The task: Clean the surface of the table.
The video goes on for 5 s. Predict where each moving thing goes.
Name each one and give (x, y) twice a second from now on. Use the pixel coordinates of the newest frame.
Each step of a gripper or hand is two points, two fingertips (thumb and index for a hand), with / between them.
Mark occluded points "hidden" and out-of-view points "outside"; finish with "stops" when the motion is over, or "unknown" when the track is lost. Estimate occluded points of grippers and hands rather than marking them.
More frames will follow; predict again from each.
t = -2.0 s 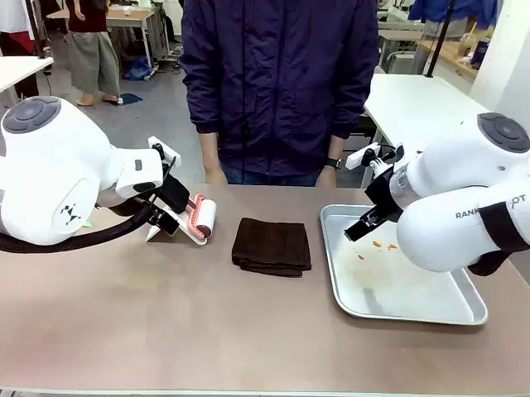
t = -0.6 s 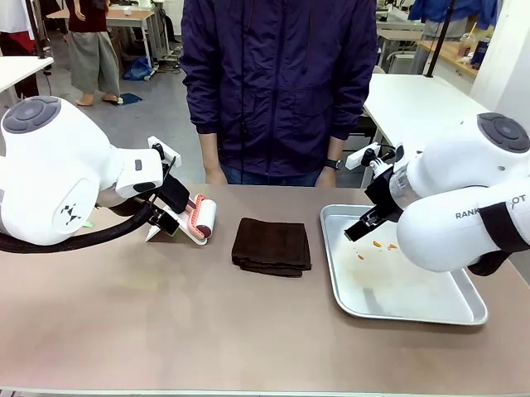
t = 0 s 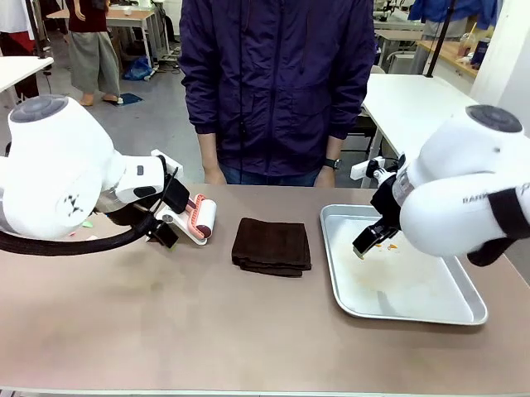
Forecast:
robot's left gripper: (171, 248)/(143, 231) (138, 237)/(110, 234) (57, 172)/(49, 197) (24, 179)/(24, 217) (25, 170)/(25, 210) (23, 170)/(24, 210) (71, 130)/(60, 165) (80, 155)/(59, 179) (143, 158)/(118, 177) (148, 170)/(123, 186) (154, 171)/(128, 187)
robot's right gripper: (385, 236)/(356, 252) (394, 240)/(369, 236) (444, 221)/(444, 189) (503, 233)/(513, 194) (510, 243)/(522, 205) (508, 243)/(519, 204) (465, 200)/(460, 167) (389, 195)/(368, 172) (325, 216)/(294, 202) (298, 247)/(266, 239) (299, 250)/(267, 241)

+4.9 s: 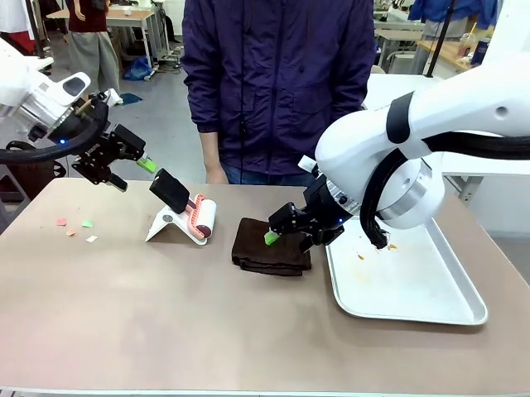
pink lint roller with black handle: (187, 206) (187, 206) (187, 206) (187, 206) (187, 206) (187, 206) (187, 206) (187, 206) (187, 206) (188, 203) (183, 193)
robot's left gripper: (154, 172)/(129, 188) (162, 175)/(137, 190) (175, 181)/(150, 197) (178, 183)/(153, 199) (175, 185)/(149, 200) (176, 185)/(150, 200) (176, 185)/(150, 200) (171, 195)/(165, 199) (169, 194)/(168, 195) (173, 191)/(167, 194) (174, 182)/(168, 186)
robot's right gripper: (299, 250)/(268, 240) (309, 249)/(276, 240) (305, 248)/(271, 238) (307, 243)/(273, 234) (300, 244)/(266, 237) (305, 241)/(271, 236) (313, 244)/(278, 243) (298, 246)/(286, 245) (289, 243)/(288, 243) (289, 244)/(283, 243) (279, 238)/(273, 236)

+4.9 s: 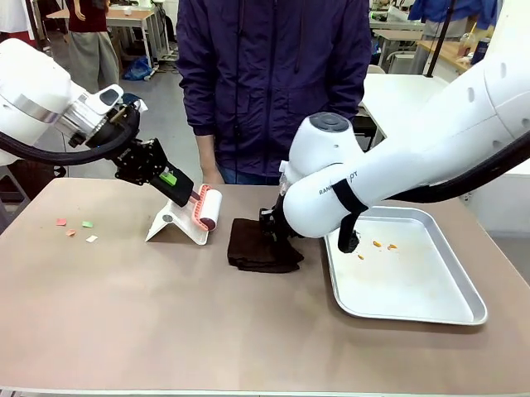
pink lint roller with black handle: (190, 196) (158, 181) (125, 169) (89, 166) (54, 183) (21, 214) stops
dark brown cloth: (263, 246) (278, 235) (296, 228) (334, 242) (378, 231) (428, 204) stops
hand on the left: (224, 191)/(216, 202) (225, 191)/(217, 202) (226, 191)/(218, 202) (227, 191)/(218, 202) (226, 191)/(218, 202) (224, 191)/(216, 202) (225, 191)/(217, 201) (225, 190)/(217, 201) (220, 184)/(208, 187) (142, 162)/(118, 162) (135, 169)/(107, 173)
robot's left gripper: (175, 185)/(169, 189) (155, 170)/(150, 175) (98, 159)/(96, 166) (61, 156)/(62, 165) outside outside stops
robot's right gripper: (283, 241)/(277, 240) (256, 207)/(251, 204) (302, 212)/(300, 206) (335, 225)/(334, 218) (382, 212)/(385, 204) (437, 184)/(441, 177) stops

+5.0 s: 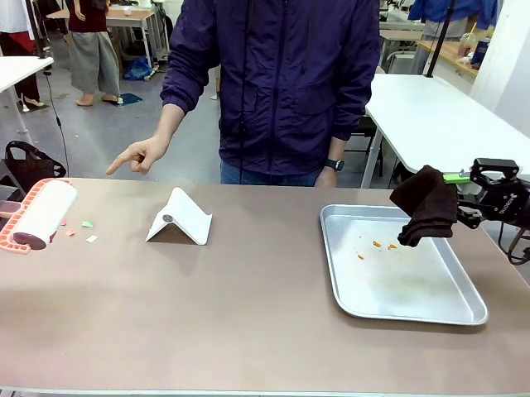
pink lint roller with black handle: (22, 214) (22, 214) (20, 213) (13, 210) (8, 212) (12, 220) (19, 225) (38, 220) (58, 215) (80, 205) (96, 176)
red paper scrap: (61, 222) (61, 222) (61, 222) (61, 222) (61, 222) (61, 222) (64, 222) (76, 225) (89, 228) (116, 206) (138, 167)
orange paper scrap: (70, 233) (70, 233) (70, 233) (70, 233) (70, 233) (70, 233) (70, 233) hidden hidden hidden (127, 178)
hand on the left: (135, 169)/(107, 173) (133, 169)/(106, 173) (132, 171)/(104, 175) (131, 172)/(102, 177) (130, 173)/(102, 178) (129, 174)/(101, 180) (134, 174)/(108, 180) (161, 170)/(143, 175) (189, 167)/(178, 170) (192, 186)/(184, 193) (194, 197)/(187, 207)
robot's left gripper: outside outside outside outside outside outside outside (4, 210)/outside (36, 204)/(30, 209) (54, 200)/(48, 205) (79, 169)/(74, 175)

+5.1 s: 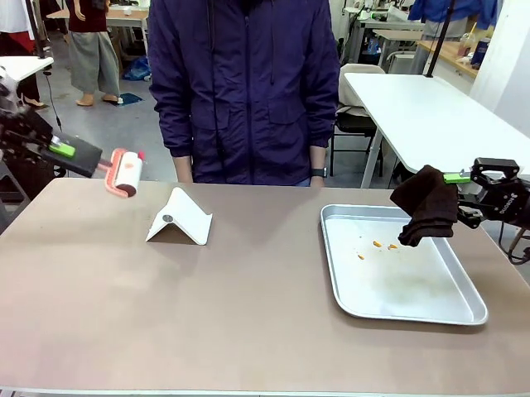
pink lint roller with black handle: (97, 165) (37, 145) (3, 160) (2, 169) stops
dark brown cloth: (426, 205) (426, 205) (426, 205) (426, 205) (425, 208) (422, 220) (419, 232) (416, 241) (412, 246) (404, 252) (393, 256)
red paper scrap: (141, 155) (66, 113) (11, 121) (9, 133) stops
orange paper scrap: (130, 165) (40, 135) hidden hidden hidden hidden hidden hidden hidden hidden hidden
hand on the left: (194, 198)/(187, 208) (199, 192)/(192, 203) (214, 189)/(205, 201) (228, 189)/(219, 201) stops
hand on the right: (308, 198)/(314, 208) (300, 193)/(307, 204) (304, 190)/(312, 201) (321, 188)/(328, 198) (318, 193)/(324, 203) stops
robot's left gripper: (75, 158)/(71, 164) outside outside stops
robot's right gripper: (436, 185)/(440, 178) (436, 185)/(440, 178) (436, 185)/(440, 178) (436, 185)/(440, 178) (436, 185)/(440, 178) (436, 186)/(441, 178) (432, 205)/(432, 199) (417, 227)/(415, 225) (418, 226)/(414, 222) (399, 237)/(395, 234) (383, 241)/(378, 238)

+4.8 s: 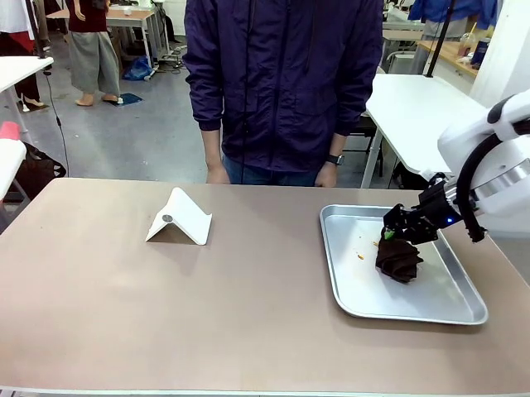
dark brown cloth: (398, 256) (384, 255) (370, 254) (355, 253) (369, 252) (388, 250) (399, 247) (391, 217) (418, 201) (448, 193) (455, 190)
hand on the left: (229, 189)/(221, 200) (230, 189)/(221, 200) (230, 189)/(222, 200) (230, 189)/(222, 199) (232, 189)/(224, 199) (238, 189)/(229, 199) (245, 189)/(237, 200) (244, 188)/(236, 198) (237, 188)/(229, 198) (231, 189)/(223, 199) (230, 189)/(222, 200)
hand on the right: (315, 191)/(321, 202) (315, 191)/(322, 202) (315, 191)/(322, 202) (316, 191)/(322, 202) (317, 191)/(324, 202) (320, 191)/(327, 202) (329, 192)/(335, 203) (328, 193)/(334, 203) (321, 192)/(328, 203) (315, 192)/(321, 203) (314, 192)/(321, 203)
robot's right gripper: (388, 241)/(383, 238) (369, 241)/(365, 238) (335, 244)/(332, 241) (334, 244)/(330, 241) (358, 239)/(354, 236) (384, 236)/(380, 233) (398, 234)/(394, 230) (395, 197)/(395, 191) (418, 182)/(421, 174) (466, 163)/(471, 154) (472, 161)/(476, 152)

